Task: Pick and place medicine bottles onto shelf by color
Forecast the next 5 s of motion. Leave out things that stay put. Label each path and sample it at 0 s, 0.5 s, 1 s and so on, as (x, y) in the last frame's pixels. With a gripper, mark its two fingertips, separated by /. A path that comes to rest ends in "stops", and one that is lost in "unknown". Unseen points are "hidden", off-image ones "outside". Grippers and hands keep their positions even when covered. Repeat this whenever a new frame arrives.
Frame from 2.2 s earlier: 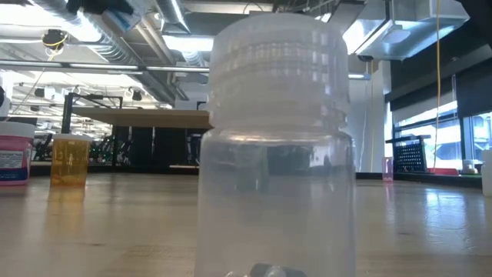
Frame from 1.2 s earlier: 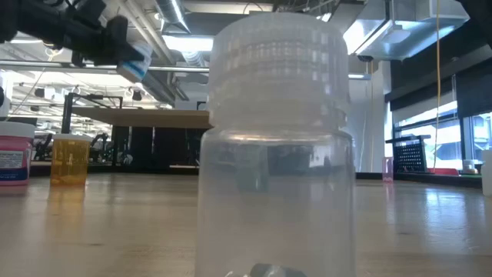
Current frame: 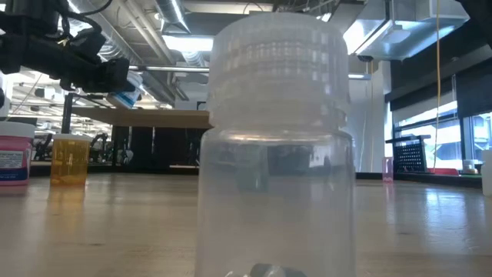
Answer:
white bottle with blue label: (125, 90) (123, 91) (121, 91) (119, 91) (118, 92) stops
robot's left gripper: (124, 93)/(131, 93) (121, 94)/(129, 95) (119, 94)/(129, 95) (116, 93)/(126, 95) (115, 93)/(126, 95) (115, 93)/(126, 95) (115, 93)/(126, 95) (115, 93)/(126, 96) (113, 92)/(126, 95) (110, 84)/(125, 89) (109, 72)/(125, 78)

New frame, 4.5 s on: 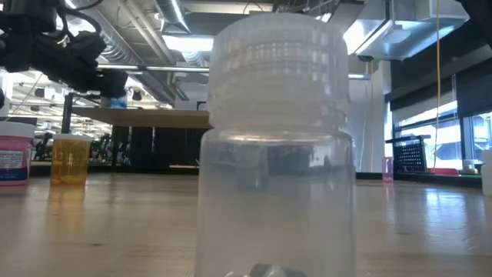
robot's left gripper: (110, 84)/(125, 89) (109, 72)/(125, 78) (107, 59)/(123, 66) (108, 38)/(125, 45) (110, 22)/(125, 26) (111, 16)/(122, 14) outside outside outside (170, 48)/(177, 43) (148, 79)/(156, 75)

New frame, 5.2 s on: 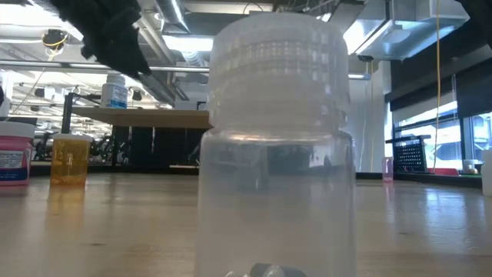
robot's left gripper: (142, 75)/(150, 72) (126, 62)/(138, 57) (108, 73)/(121, 70) (107, 80)/(111, 80) (108, 85)/(108, 85) (111, 92)/(111, 92) (112, 93)/(112, 93) (110, 86)/(110, 86) (127, 94)/(127, 94) (124, 99)/(124, 99) (121, 100)/(121, 100)

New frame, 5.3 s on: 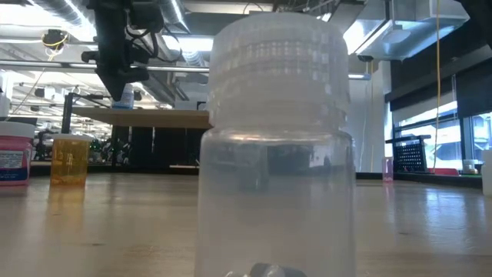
robot's left gripper: (120, 100)/(120, 100) (124, 103)/(124, 103) (121, 102)/(121, 102) (121, 101)/(121, 101) (121, 100)/(121, 100) (126, 99)/(126, 99) (129, 91)/(129, 91) (133, 63)/(133, 63) (113, 45)/(113, 45) (20, 34)/(20, 34) (31, 39)/(31, 39)

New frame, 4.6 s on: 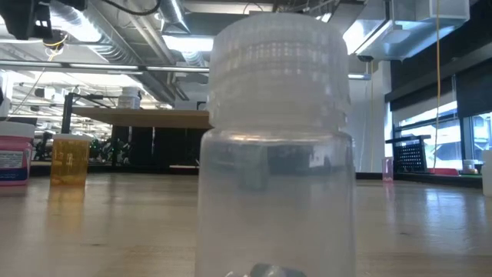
robot's left gripper: (17, 34)/(17, 34) (29, 37)/(29, 37) (32, 34)/(32, 34) (42, 36)/(42, 36) (49, 38)/(49, 38) (53, 40)/(53, 40) stops
robot's right gripper: outside outside outside (259, 49)/(254, 66) (249, 96)/(248, 106) (250, 102)/(249, 110) (249, 102)/(249, 110) (248, 101)/(250, 111) (248, 95)/(249, 109) (248, 95)/(249, 109) (245, 97)/(247, 113)

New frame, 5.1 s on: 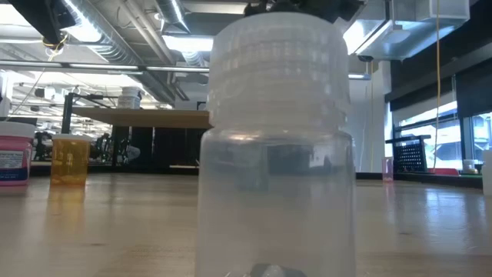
green medicine bottle: hidden hidden hidden hidden hidden (217, 64) (213, 32) hidden hidden hidden hidden
robot's left gripper: (54, 40)/(54, 40) (54, 40)/(54, 40) (54, 40)/(54, 40) (54, 40)/(54, 40) (54, 40)/(54, 40) (54, 40)/(54, 40) (101, 22)/(101, 22) (127, 13)/(127, 13) (130, 17)/(130, 17) stops
robot's right gripper: (245, 100)/(248, 114) (240, 110)/(245, 120) (233, 126)/(242, 136) (238, 132)/(248, 138) (225, 109)/(235, 121) (208, 19)/(218, 37) (220, 25)/(228, 37) (237, 50)/(245, 59) (236, 83)/(244, 88) (236, 83)/(245, 88) (239, 87)/(248, 91)

